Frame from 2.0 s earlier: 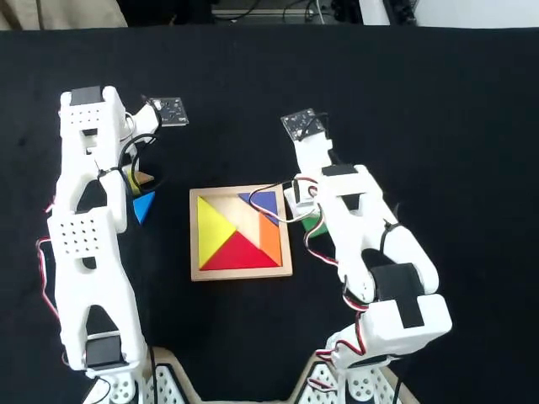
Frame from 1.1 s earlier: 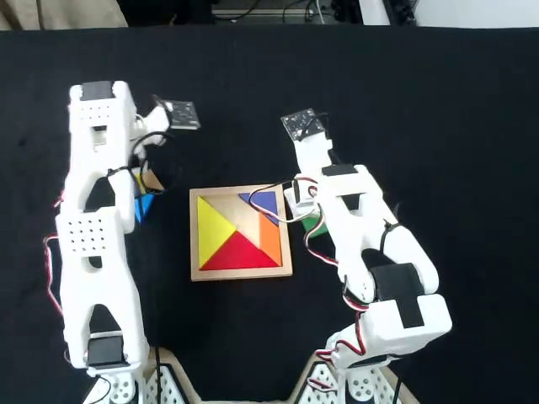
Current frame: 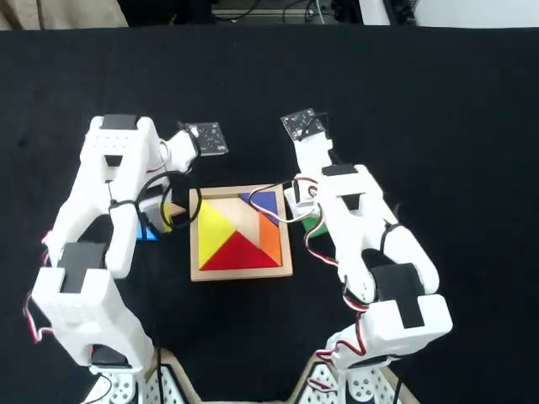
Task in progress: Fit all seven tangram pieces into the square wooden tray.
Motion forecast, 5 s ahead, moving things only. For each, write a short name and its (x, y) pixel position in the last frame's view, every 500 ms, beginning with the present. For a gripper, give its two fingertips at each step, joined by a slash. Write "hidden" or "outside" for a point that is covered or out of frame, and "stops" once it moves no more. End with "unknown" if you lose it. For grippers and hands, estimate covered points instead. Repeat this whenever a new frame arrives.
small brown triangle: (173, 210) (174, 210) (174, 210) (174, 210) (174, 210) (174, 210) (174, 210) (174, 210) (172, 211) (170, 212) (196, 208)
left gripper: (158, 206)/(168, 230) (157, 210)/(174, 233) (158, 210)/(175, 229) (163, 209)/(176, 225) (164, 209)/(176, 223) (157, 213)/(176, 228) (157, 213)/(174, 225) (157, 214)/(173, 223) (155, 216)/(171, 224) (153, 218)/(169, 225) (186, 209)/(202, 213)
right gripper: (308, 220)/(332, 213) (308, 220)/(332, 213) (308, 220)/(332, 213) (308, 220)/(332, 213) (308, 220)/(332, 213) (308, 220)/(332, 213) (308, 220)/(332, 213) (308, 220)/(332, 213) (308, 220)/(332, 213) (308, 220)/(332, 213) (324, 211)/(347, 207)

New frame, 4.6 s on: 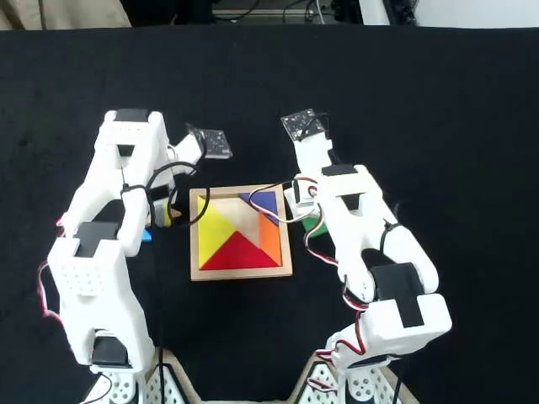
small brown triangle: (169, 212) (203, 207) (244, 211) (245, 224) (248, 227) (249, 227) (251, 228) stops
left gripper: (152, 218)/(168, 226) (195, 207)/(211, 209) (236, 206)/(254, 208) (237, 220)/(256, 221) (239, 221)/(263, 222) (219, 204)/(238, 204) (236, 219)/(251, 222) (233, 215)/(248, 218) (149, 199)/(173, 199) (131, 224)/(146, 220) (123, 240)/(131, 233)
right gripper: (308, 220)/(332, 213) (328, 209)/(351, 205) (342, 202)/(365, 200) (342, 202)/(365, 200) (342, 202)/(365, 200) (342, 202)/(365, 200) (342, 202)/(365, 200) (342, 202)/(365, 200) (325, 201)/(352, 196) (313, 212)/(344, 206) (308, 219)/(341, 212)

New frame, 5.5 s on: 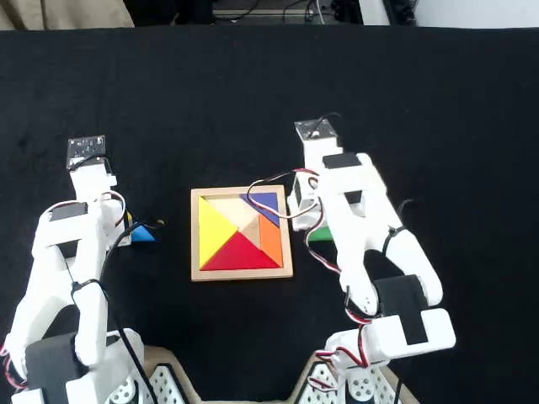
green square: (320, 227) (319, 227) (318, 227) (317, 221) hidden (239, 211) (242, 219) stops
right gripper: (305, 230)/(339, 224) (302, 231)/(336, 225) (302, 230)/(334, 224) (302, 225)/(332, 217) (240, 215)/(264, 199) (228, 220)/(251, 203) (231, 227)/(253, 210) (229, 226)/(253, 209) (229, 221)/(253, 203) (228, 215)/(253, 198) (227, 209)/(253, 192)

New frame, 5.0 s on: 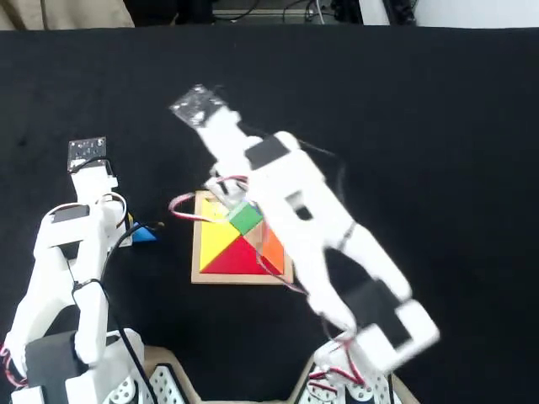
small light blue triangle: (140, 234) (151, 238) (152, 238) (157, 244) hidden hidden (141, 226) stops
left gripper: (124, 240)/(133, 233) (126, 231)/(139, 226) (132, 244)/(147, 254) (148, 245)/(163, 259) (147, 252)/(163, 274) (141, 249)/(158, 265) (126, 227)/(139, 237) (124, 220)/(156, 229) (126, 222)/(162, 229) stops
right gripper: (227, 209)/(253, 192) (292, 210)/(320, 199) (290, 210)/(318, 200) (317, 200)/(345, 193) stops

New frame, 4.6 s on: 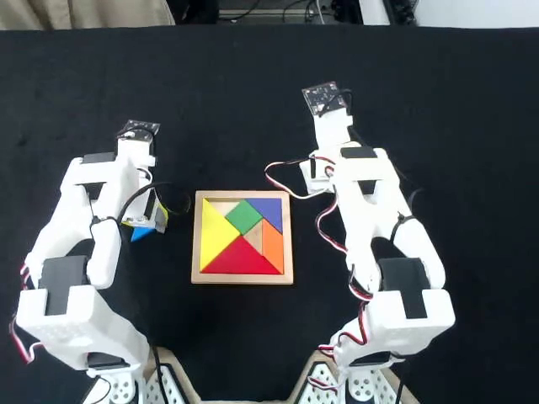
small light blue triangle: (143, 227) (143, 227) (143, 227) (142, 227) hidden hidden hidden hidden hidden (224, 204) (224, 205)
left gripper: (128, 225)/(164, 230) (128, 225)/(164, 230) (128, 225)/(164, 230) (131, 225)/(160, 230) (168, 215)/(187, 225) (206, 205)/(214, 220) (230, 199)/(232, 217) (226, 198)/(228, 216) (219, 197)/(220, 216) (204, 195)/(209, 214) (157, 204)/(177, 207)
right gripper: (318, 197)/(347, 190) (318, 197)/(347, 190) (318, 197)/(347, 190) (318, 197)/(347, 190) (340, 190)/(368, 188) (361, 183)/(390, 186) (374, 179)/(403, 184) (374, 179)/(403, 184) (374, 179)/(403, 184) (374, 180)/(402, 184) (362, 190)/(390, 192)

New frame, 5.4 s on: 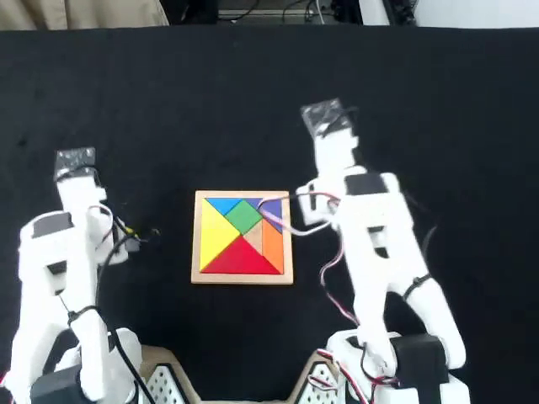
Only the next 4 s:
left gripper: (122, 249)/(136, 239) (127, 255)/(141, 245) (129, 256)/(144, 246) (131, 256)/(145, 246) (132, 257)/(147, 246) (127, 245)/(144, 235) (109, 213)/(135, 205) (68, 192)/(116, 183) (76, 171)/(127, 165)
right gripper: (316, 226)/(344, 219) (301, 232)/(328, 223) (296, 230)/(323, 221) (294, 227)/(320, 217) (292, 223)/(318, 213) (299, 221)/(328, 211) (320, 221)/(355, 211) (334, 187)/(371, 175) (371, 145)/(413, 137)

